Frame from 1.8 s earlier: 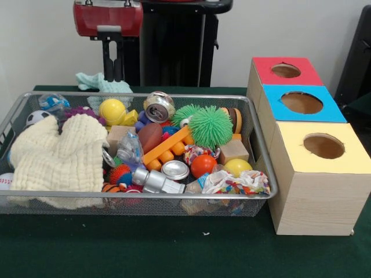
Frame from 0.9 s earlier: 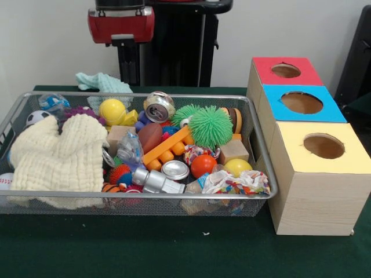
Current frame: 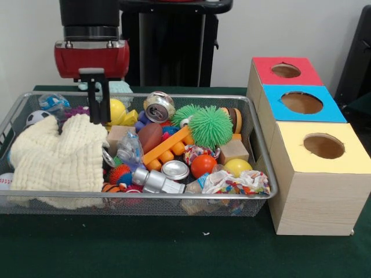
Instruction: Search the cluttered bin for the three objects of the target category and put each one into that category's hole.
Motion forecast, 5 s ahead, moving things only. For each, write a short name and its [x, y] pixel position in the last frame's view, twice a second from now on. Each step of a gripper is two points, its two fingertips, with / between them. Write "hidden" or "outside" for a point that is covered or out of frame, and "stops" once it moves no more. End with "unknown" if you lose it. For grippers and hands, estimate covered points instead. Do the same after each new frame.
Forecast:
gripper: [100, 121]/[100, 121] [86, 140]/[86, 140] [91, 161]/[91, 161] [113, 169]/[87, 170] [115, 171]/[89, 172] [114, 177]/[88, 178] [119, 186]/[92, 187] [122, 190]/[96, 191] [123, 192]/[97, 193] [119, 192]/[93, 193] [122, 187]/[98, 188]

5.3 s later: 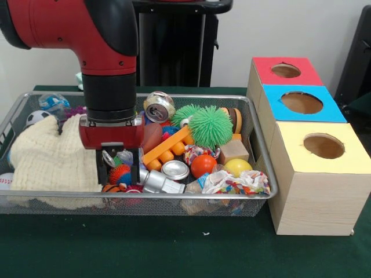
gripper: [128, 184]/[104, 185] [134, 186]/[111, 187] [133, 191]/[110, 193] [131, 192]/[108, 193] [119, 189]/[101, 189] [107, 193]/[107, 193] [106, 194]/[106, 194] [96, 188]/[93, 188] [99, 184]/[73, 184] [97, 184]/[71, 183] [101, 182]/[76, 181]

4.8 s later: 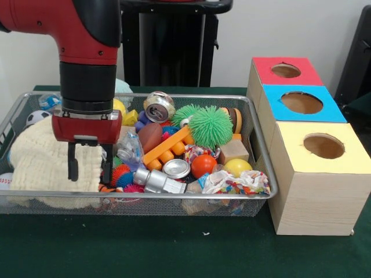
gripper: [99, 182]/[74, 181] [104, 182]/[80, 182] [106, 183]/[82, 182] [110, 184]/[86, 183] [122, 185]/[98, 185] [142, 186]/[118, 187] [148, 186]/[124, 187] [135, 185]/[111, 185] [126, 185]/[103, 184] [127, 187]/[104, 186] [126, 190]/[103, 190]

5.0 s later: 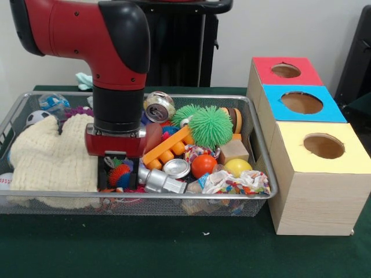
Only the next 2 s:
gripper: [126, 190]/[103, 190] [123, 189]/[101, 189] [116, 194]/[92, 193] [113, 196]/[89, 195] [100, 196]/[75, 194]

